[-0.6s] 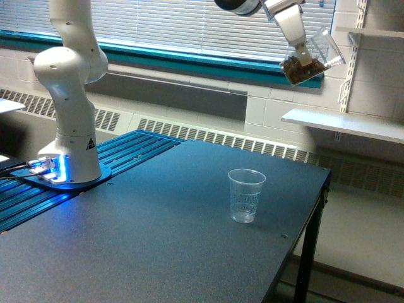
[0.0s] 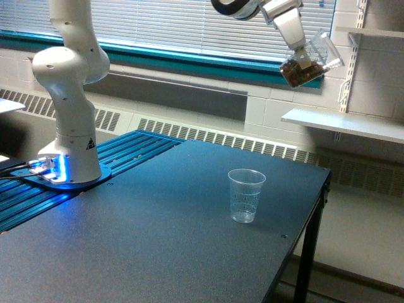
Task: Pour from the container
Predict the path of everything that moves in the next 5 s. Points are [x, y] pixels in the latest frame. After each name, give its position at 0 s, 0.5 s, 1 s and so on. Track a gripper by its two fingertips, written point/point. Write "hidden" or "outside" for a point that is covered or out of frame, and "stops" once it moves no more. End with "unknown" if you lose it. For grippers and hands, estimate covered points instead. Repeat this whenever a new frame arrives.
clear glass container: [312, 61] [291, 74] [269, 86] [248, 103] [233, 118] [224, 128] [217, 134] [216, 137] [219, 139] stops
brown almonds: [300, 73] [279, 86] [259, 100] [238, 115] [224, 130] [215, 139] [209, 145] [208, 146] [211, 147] [215, 148] [218, 150]
gripper: [305, 71]/[305, 70] [290, 78]/[290, 78] [264, 95]/[264, 95] [242, 113]/[241, 113] [229, 126]/[229, 126] [220, 136]/[220, 135] [215, 140]/[214, 139] [213, 142]/[212, 142] [216, 143]/[215, 143] stops

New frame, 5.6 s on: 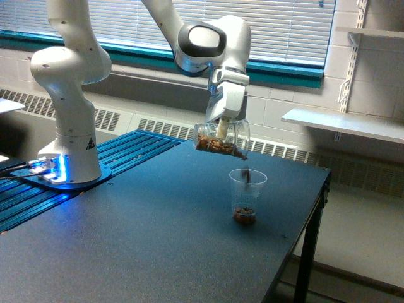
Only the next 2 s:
brown almonds: [225, 164] [233, 177] [241, 197] [245, 207] [246, 209]
gripper: [219, 141]/[218, 141] [221, 138]/[220, 138] [220, 137]/[219, 138] [219, 135]/[218, 135] [219, 132]/[218, 133]

